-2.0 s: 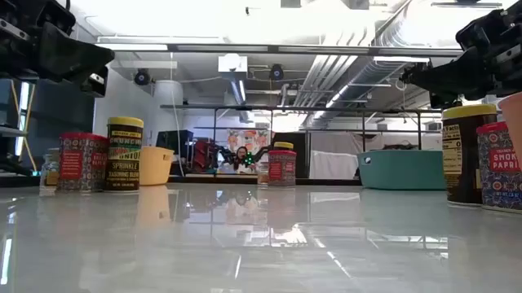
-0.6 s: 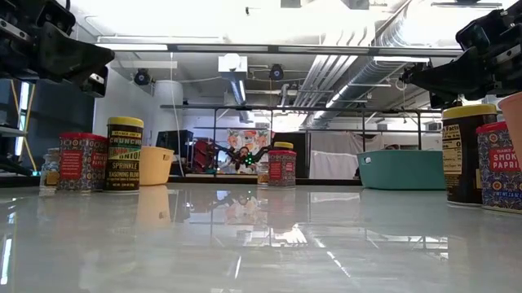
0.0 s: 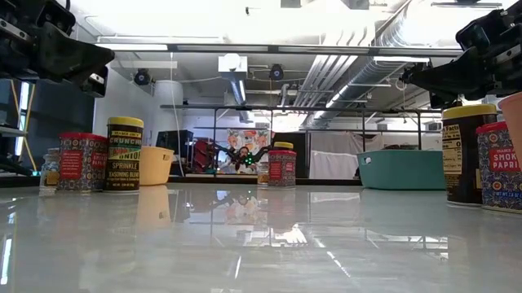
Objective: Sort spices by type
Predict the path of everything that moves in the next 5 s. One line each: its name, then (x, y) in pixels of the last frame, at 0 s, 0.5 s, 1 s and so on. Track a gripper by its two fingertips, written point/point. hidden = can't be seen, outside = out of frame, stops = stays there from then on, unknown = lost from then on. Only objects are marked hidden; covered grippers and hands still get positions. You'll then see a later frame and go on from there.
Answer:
robot's right gripper: (410, 82)/(410, 82) (410, 82)/(410, 82) (410, 82)/(410, 82) (432, 8)/(432, 8) outside/(413, 5) (429, 67)/(462, 80) (449, 103)/(485, 105) (458, 116)/(492, 117) (473, 146)/(507, 145) (460, 143)/(490, 144) (464, 143)/(487, 144)

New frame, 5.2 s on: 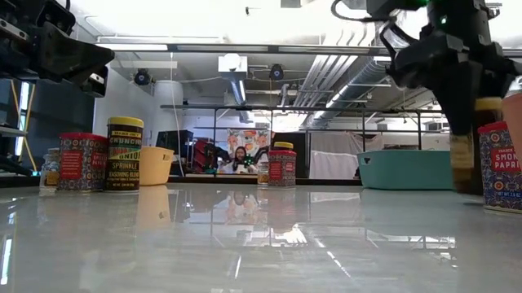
yellow-lidded seasoning can: (475, 146) (414, 60) hidden hidden hidden hidden hidden hidden hidden hidden hidden
robot's right gripper: (462, 135)/(481, 137) (404, 48)/(419, 58) outside outside outside outside outside outside outside outside outside/(293, 8)

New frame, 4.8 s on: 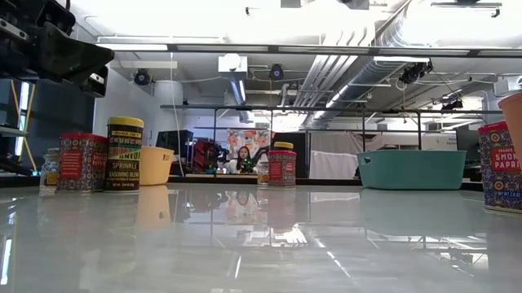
yellow-lidded seasoning can: (283, 164) (283, 164) (283, 164) (283, 164) (283, 164) (283, 164) (283, 164) (283, 164) (283, 163) (282, 139) (282, 75)
robot's left gripper: (111, 56)/(111, 56) (112, 22)/(112, 22) outside (127, 13)/(127, 13) (127, 35)/(127, 33) (128, 44)/(127, 25) (128, 45)/(127, 24) (129, 47)/(128, 27) (128, 48)/(128, 28) (128, 47)/(128, 27) (136, 35)/(133, 14)
robot's right gripper: outside/(340, 3) outside/(257, 20) (253, 32)/(272, 54) (271, 110)/(291, 119) (272, 137)/(292, 141) (271, 143)/(292, 148) (271, 148)/(292, 151) (270, 150)/(292, 153) (272, 150)/(288, 153) (278, 130)/(293, 132) (269, 59)/(280, 72)

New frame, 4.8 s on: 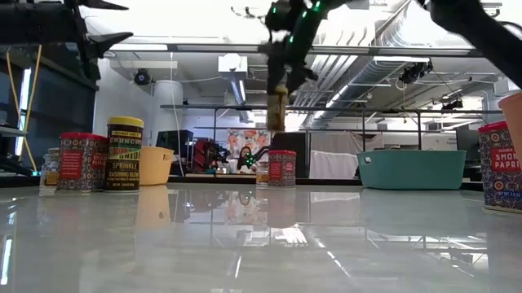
yellow-lidded seasoning can: (277, 108) (288, 24) hidden hidden hidden hidden hidden hidden hidden hidden hidden
robot's left gripper: (134, 32)/(130, 10) (142, 49)/(140, 27) (146, 44)/(141, 20) (155, 63)/(154, 38) stops
robot's right gripper: (269, 92)/(281, 98) outside/(291, 16) outside outside outside outside outside outside outside outside outside

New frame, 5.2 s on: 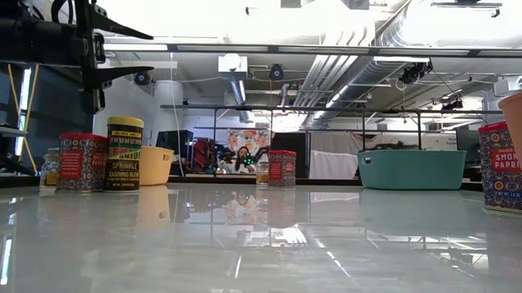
yellow-lidded seasoning can: (123, 155) (123, 155) (123, 155) (123, 155) (123, 155) (123, 155) (123, 155) (123, 155) (127, 155) (145, 155) (179, 155)
robot's left gripper: (153, 66)/(152, 40) (153, 69)/(153, 43) (152, 73)/(152, 47) (152, 74)/(152, 47) (154, 63)/(153, 37) (162, 5)/outside (123, 76)/(107, 61) (131, 108)/(125, 107) (133, 117)/(133, 117) (140, 124)/(140, 124) (172, 123)/(172, 123)
robot's right gripper: outside outside outside outside outside outside (337, 16)/(348, 44) outside/(358, 6) outside outside outside

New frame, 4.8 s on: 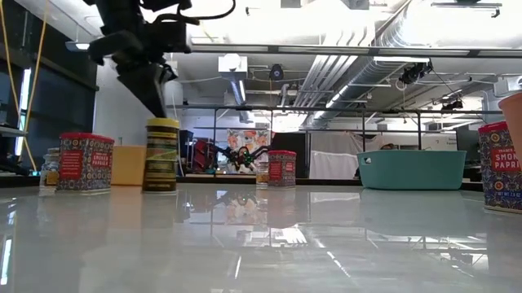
yellow-lidded seasoning can: (162, 155) (205, 154) (283, 152) (301, 151) (301, 151) (301, 151) (301, 151) (303, 149) (386, 66) hidden hidden
robot's left gripper: (160, 127)/(160, 127) (200, 122)/(200, 122) (284, 106)/(284, 106) (257, 49)/(257, 49) outside (181, 8)/(181, 8) (181, 8)/(181, 8) (180, 9)/(180, 9) (180, 14)/(180, 14) (183, 26)/(183, 26) (185, 28)/(185, 28)
robot's right gripper: outside outside outside outside (291, 36)/(287, 65) (311, 65)/(295, 96) (312, 111)/(294, 132) (299, 138)/(291, 146) (332, 20)/(323, 51) outside outside

